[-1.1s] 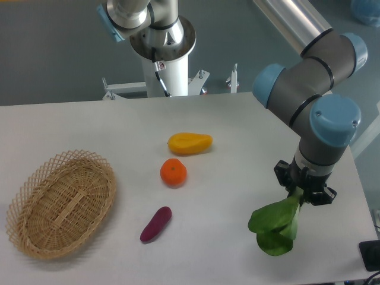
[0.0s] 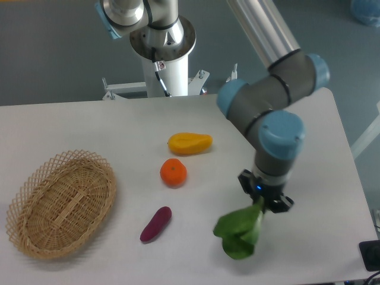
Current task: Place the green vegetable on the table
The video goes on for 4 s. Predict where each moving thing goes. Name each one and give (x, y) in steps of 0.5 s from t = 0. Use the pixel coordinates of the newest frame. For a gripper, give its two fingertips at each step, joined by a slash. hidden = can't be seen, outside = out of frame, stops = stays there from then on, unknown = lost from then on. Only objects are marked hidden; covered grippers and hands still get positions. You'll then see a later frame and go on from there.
green bok choy: (241, 229) (211, 202) (197, 193) stops
gripper: (262, 208)/(257, 205) (236, 183)/(232, 179) (216, 180)/(212, 172) (219, 188)/(205, 162) (258, 203)/(238, 176) (291, 219)/(266, 191) (323, 224)/(294, 196) (344, 223)/(312, 197) (341, 223)/(310, 197)

